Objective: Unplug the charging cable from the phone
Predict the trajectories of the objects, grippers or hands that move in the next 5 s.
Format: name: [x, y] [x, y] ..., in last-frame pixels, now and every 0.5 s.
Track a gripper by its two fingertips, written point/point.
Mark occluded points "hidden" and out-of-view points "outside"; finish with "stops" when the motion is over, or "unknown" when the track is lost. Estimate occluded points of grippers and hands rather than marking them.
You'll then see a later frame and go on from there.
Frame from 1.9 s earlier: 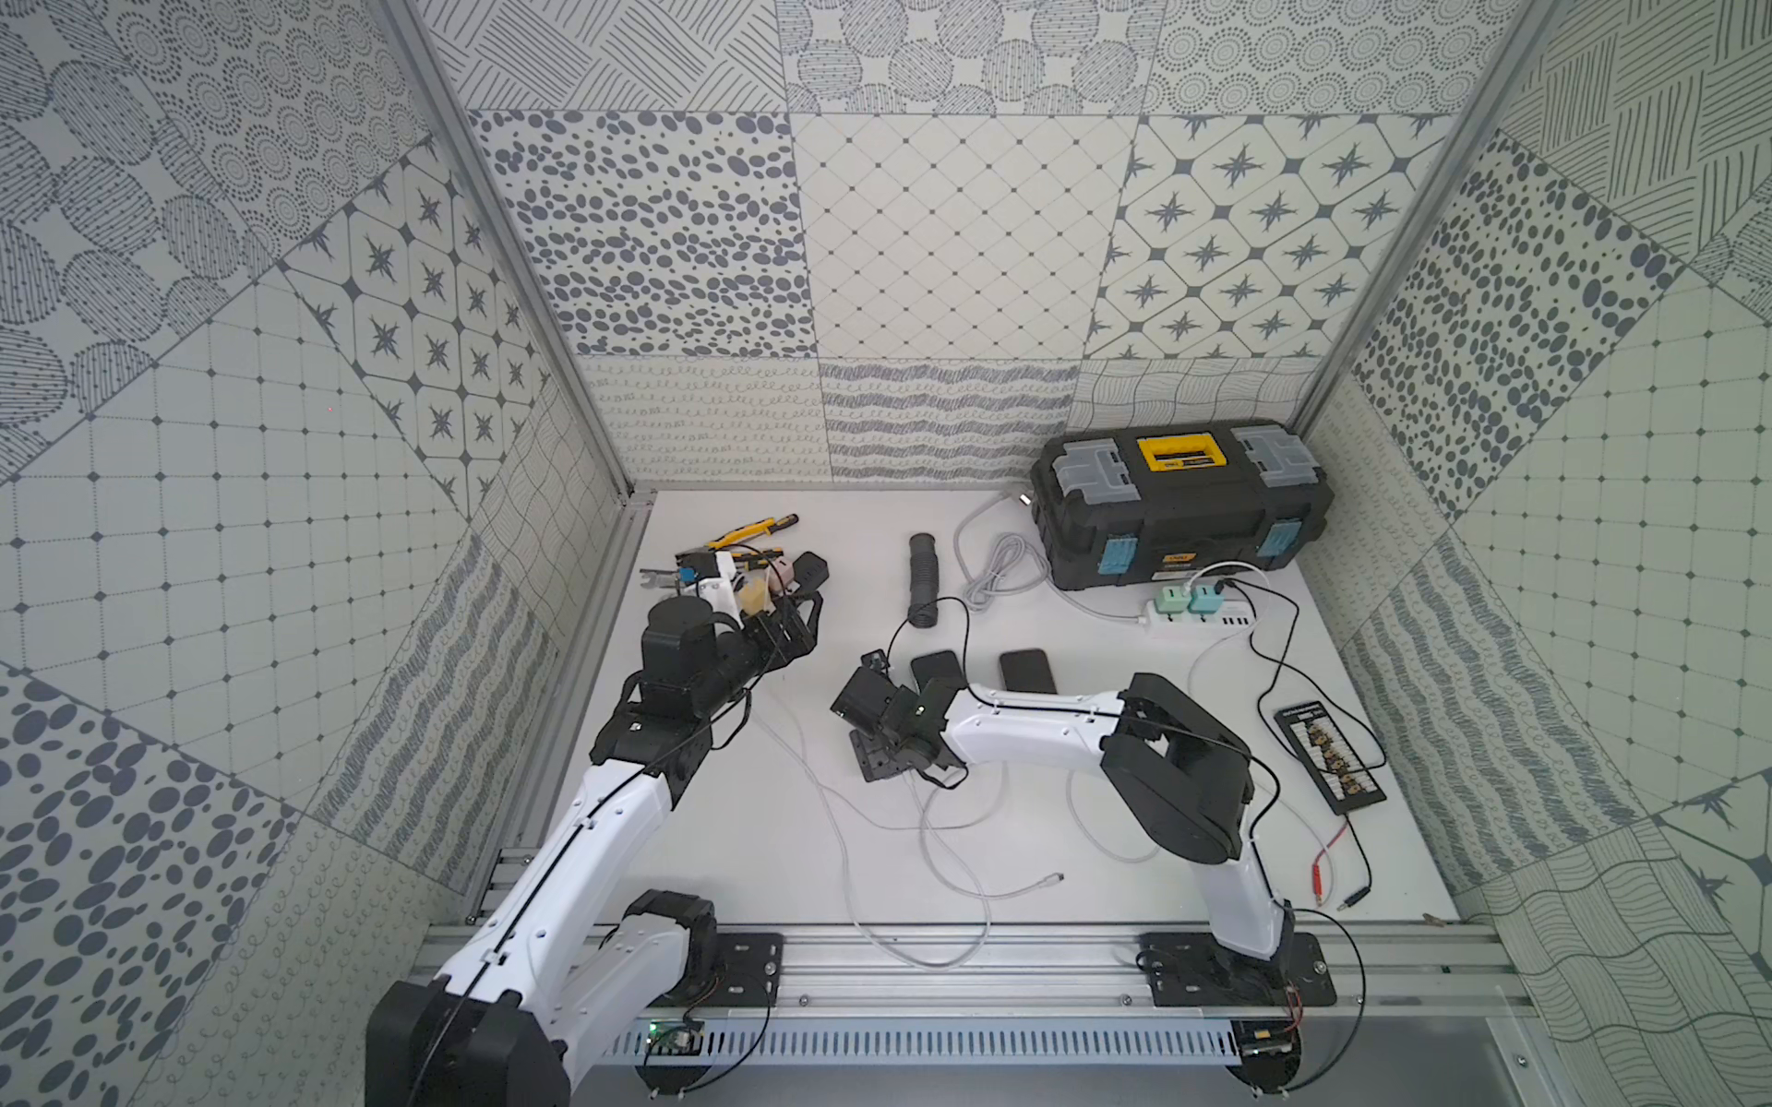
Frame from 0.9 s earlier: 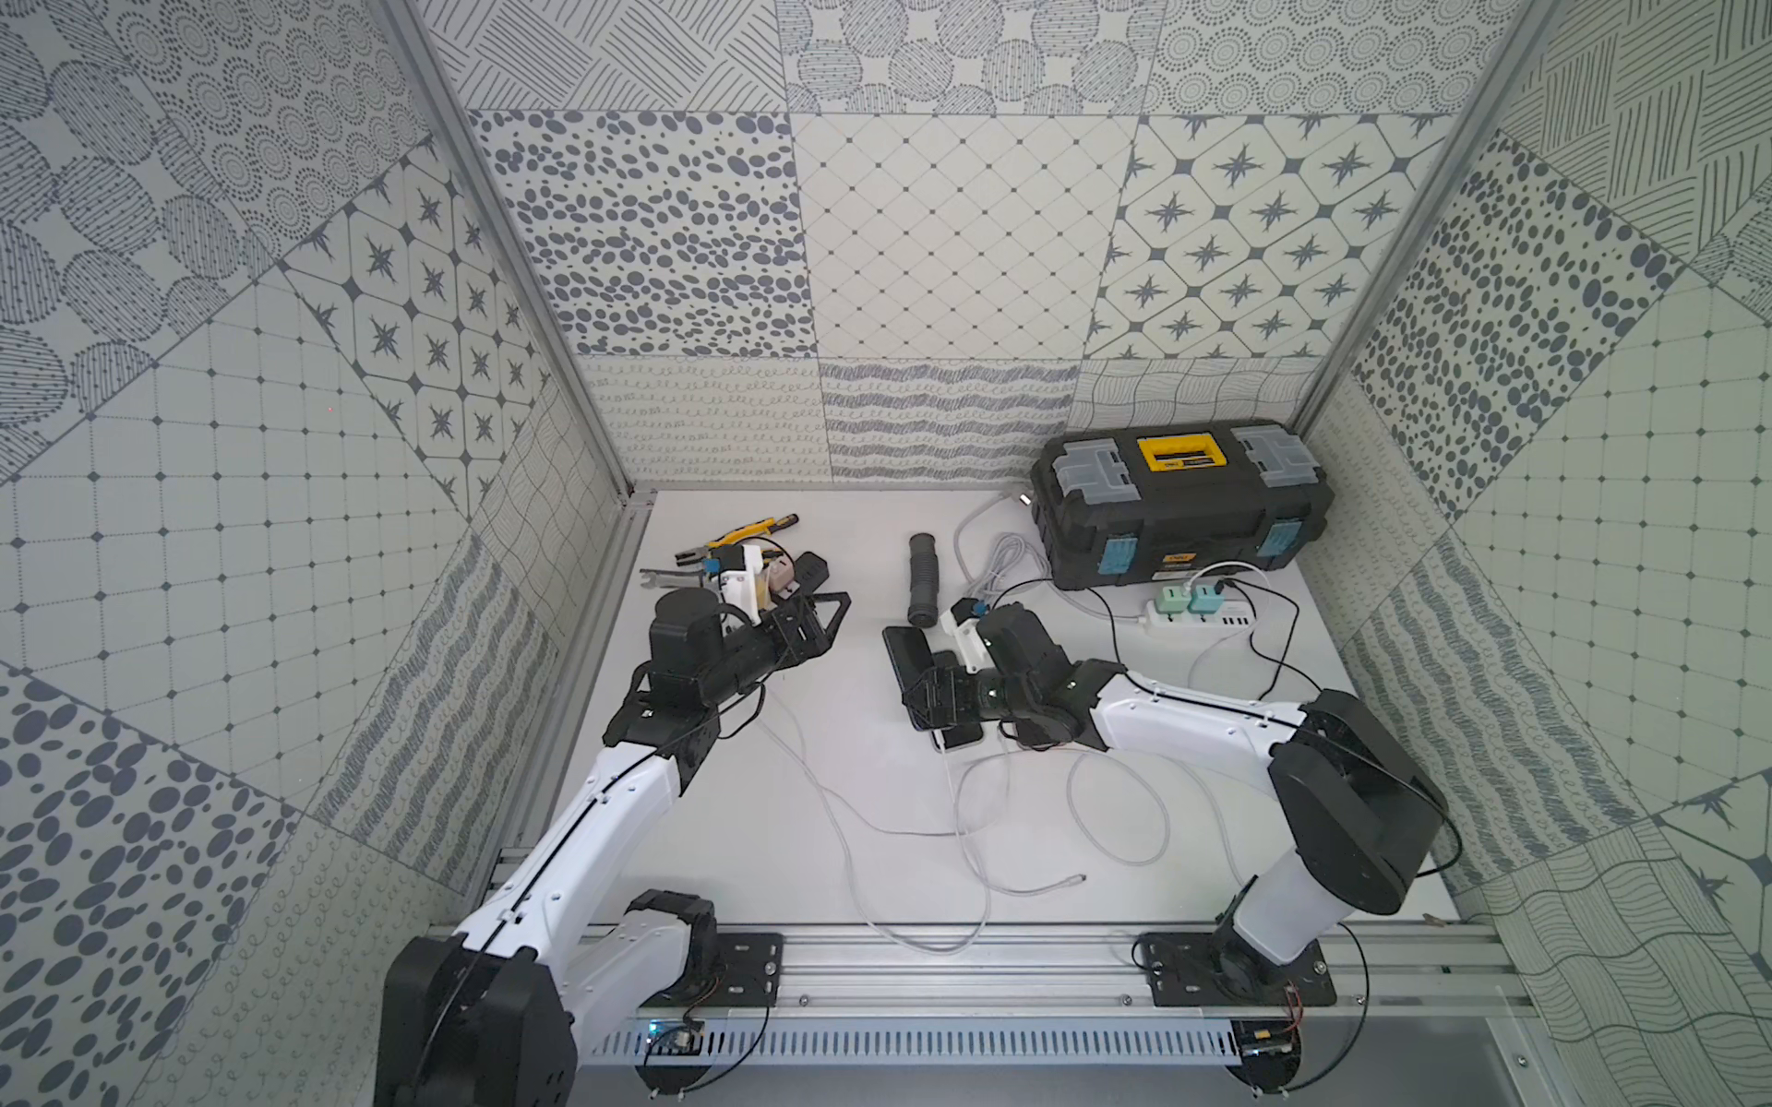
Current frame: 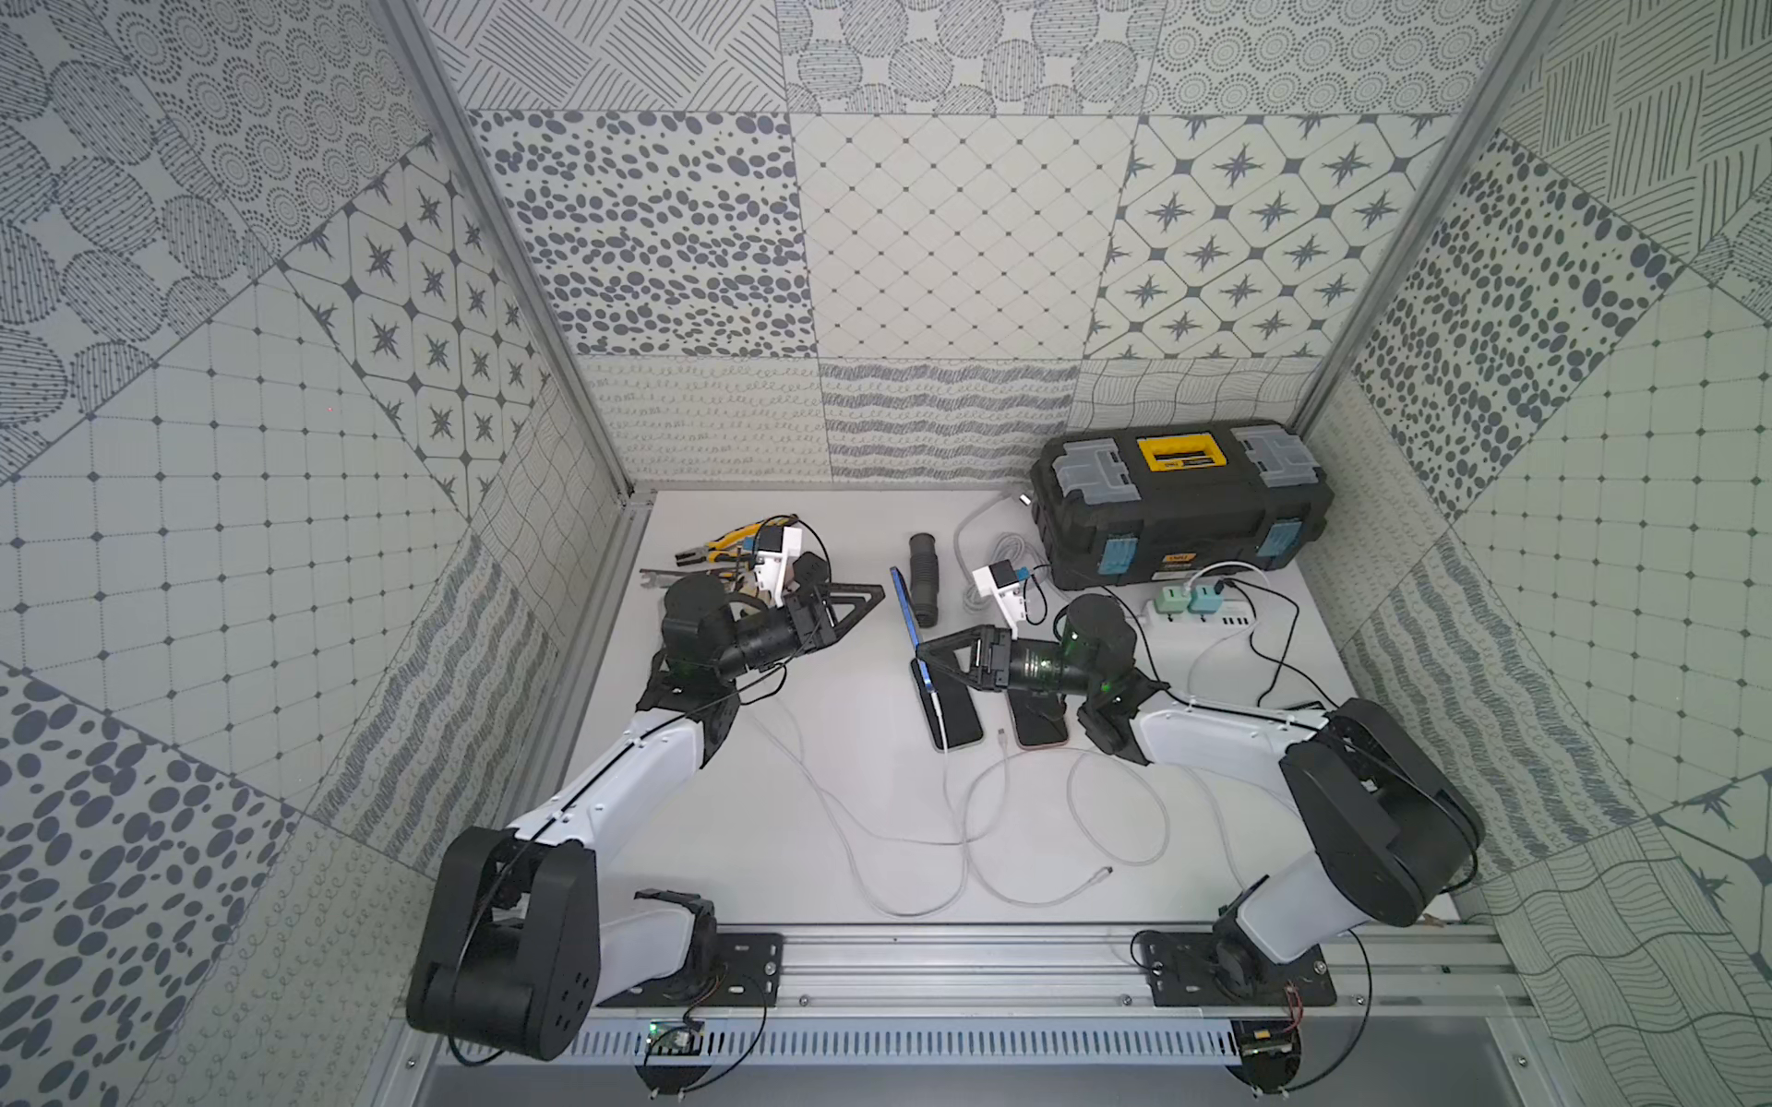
right gripper: [916, 645]/[922, 659] [916, 645]/[919, 656] [914, 650]/[917, 661] [911, 650]/[914, 661] [909, 650]/[911, 664] [913, 650]/[918, 664] [923, 680]/[929, 693] [927, 700]/[932, 712] [927, 713]/[931, 722] [928, 723]/[930, 728] [930, 727]/[933, 733]

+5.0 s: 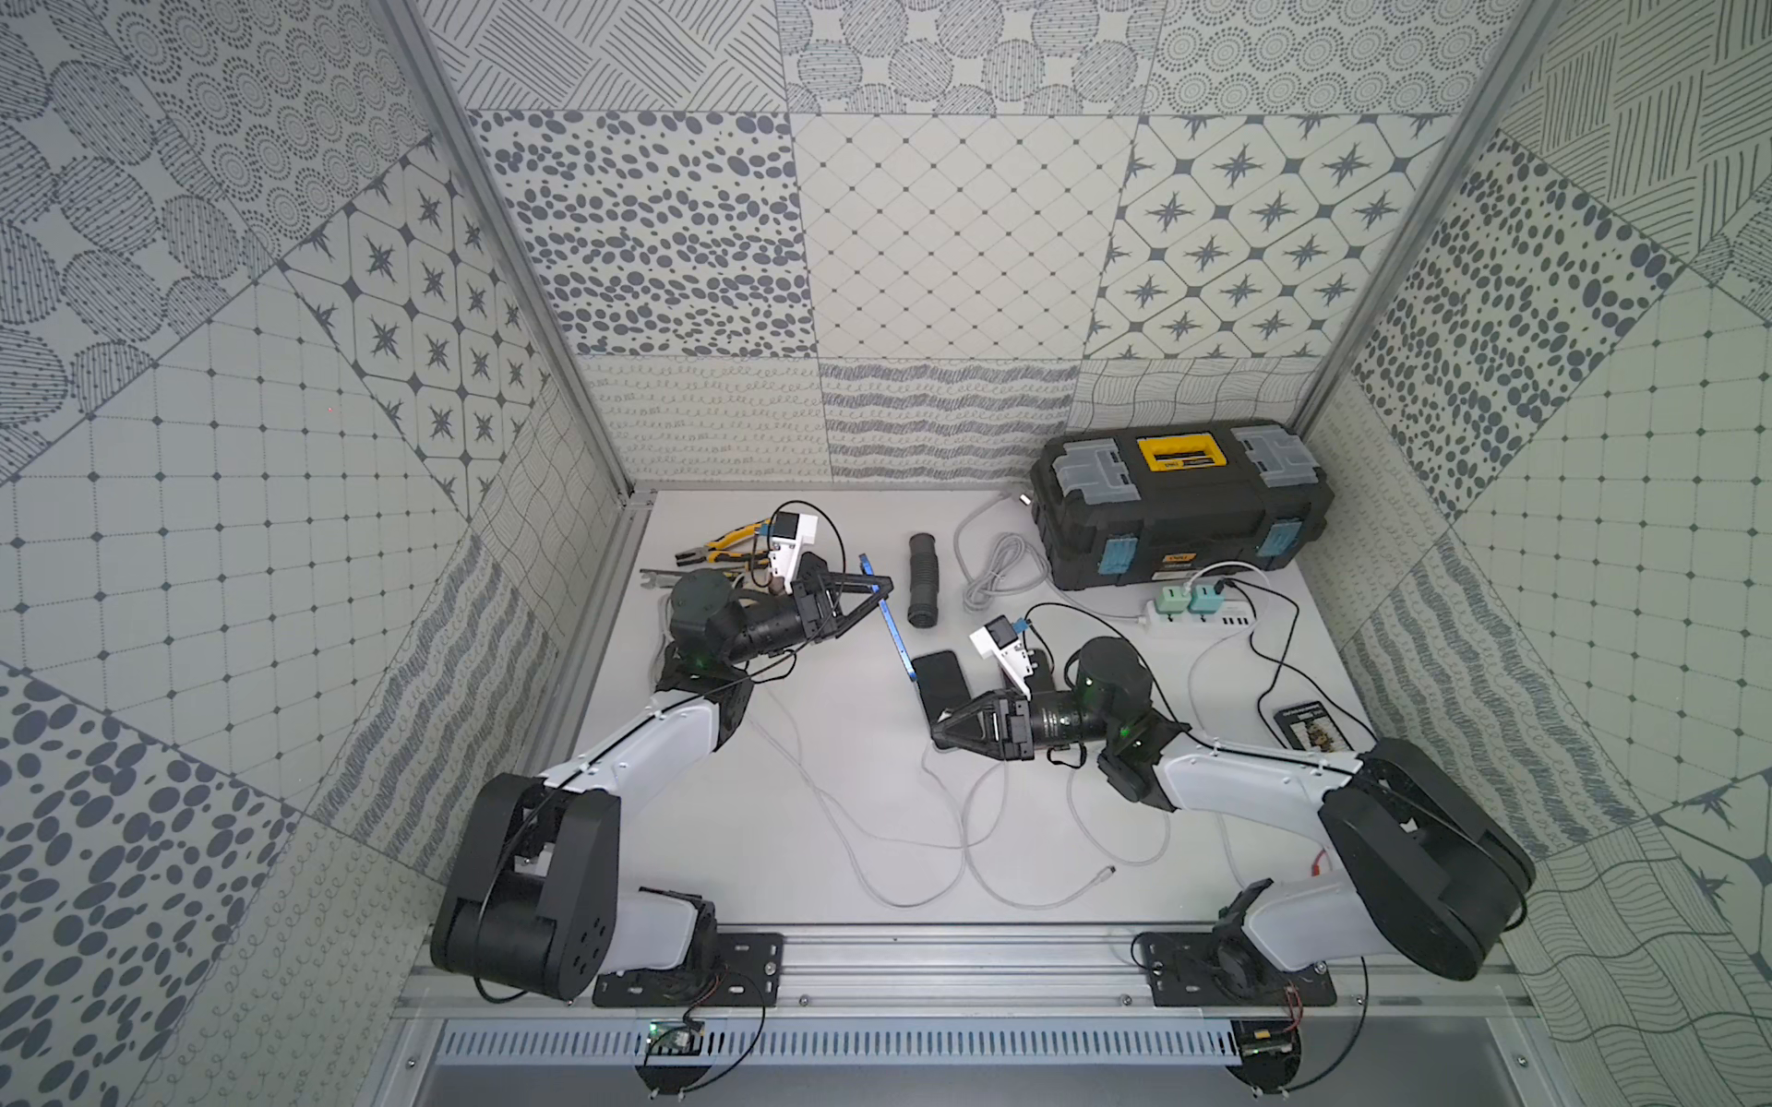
blue-edged black phone: [886, 614] [886, 614] [886, 614] [886, 614] [883, 614] [884, 612] [885, 616] [888, 643] [881, 677] [876, 707] [875, 716]
left gripper: [891, 581]/[891, 589] [891, 581]/[891, 589] [891, 581]/[891, 589] [891, 581]/[891, 589] [891, 581]/[891, 589] [887, 578]/[886, 591] [875, 578]/[871, 596] [854, 584]/[846, 604] [835, 589]/[825, 610] stops
right gripper: [930, 728]/[933, 733] [923, 716]/[928, 729] [913, 694]/[919, 708] [900, 676]/[905, 687] [894, 666]/[897, 677] [891, 664]/[897, 675] [891, 664]/[897, 675] [883, 691]/[911, 687] [870, 716]/[912, 706] [865, 743]/[909, 729] [862, 759]/[908, 745]

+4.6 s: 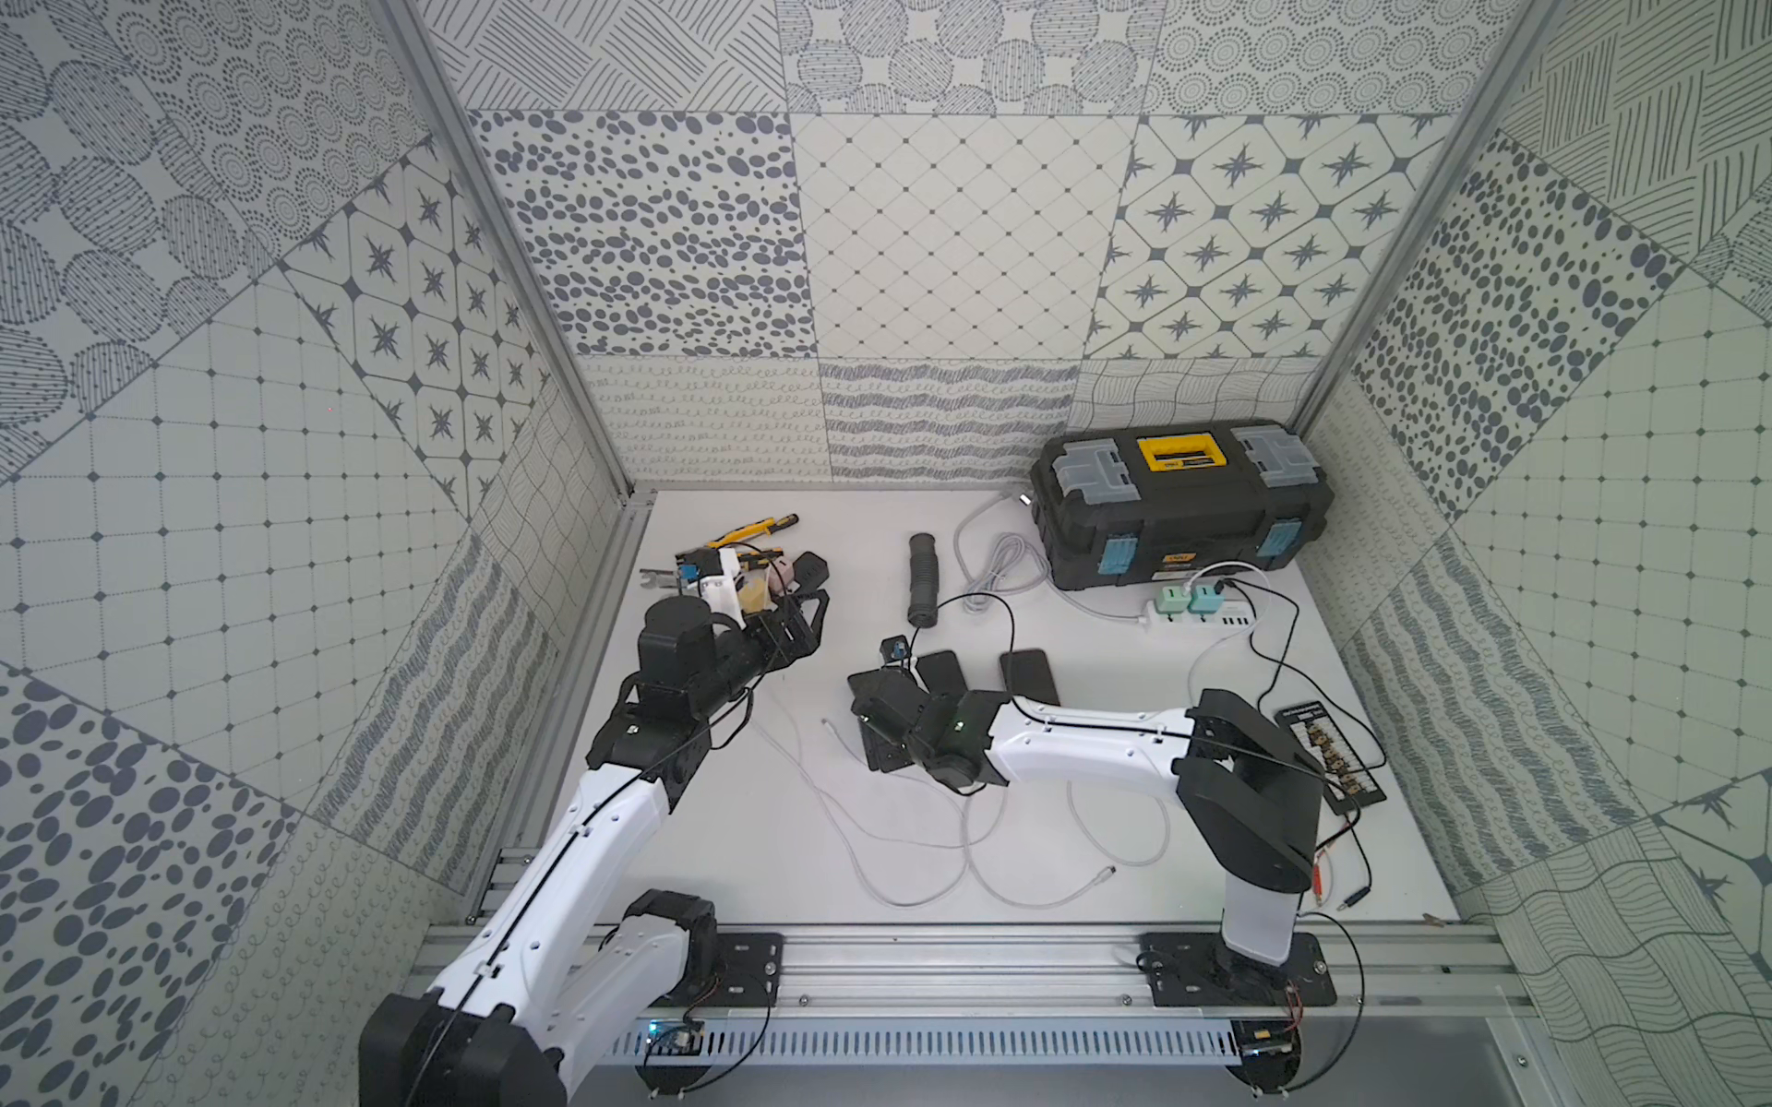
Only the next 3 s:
left gripper: [825, 592]/[814, 614] [825, 595]/[814, 614] [822, 595]/[811, 615] [820, 603]/[807, 621] [820, 635]/[795, 643] [825, 659]/[808, 664] [818, 656]/[806, 662]
right gripper: [864, 750]/[908, 736] [861, 762]/[908, 748] [856, 762]/[911, 745] [867, 724]/[919, 710] [999, 625]/[1042, 620] [1118, 620]/[1141, 617] [1131, 637]/[1148, 639]

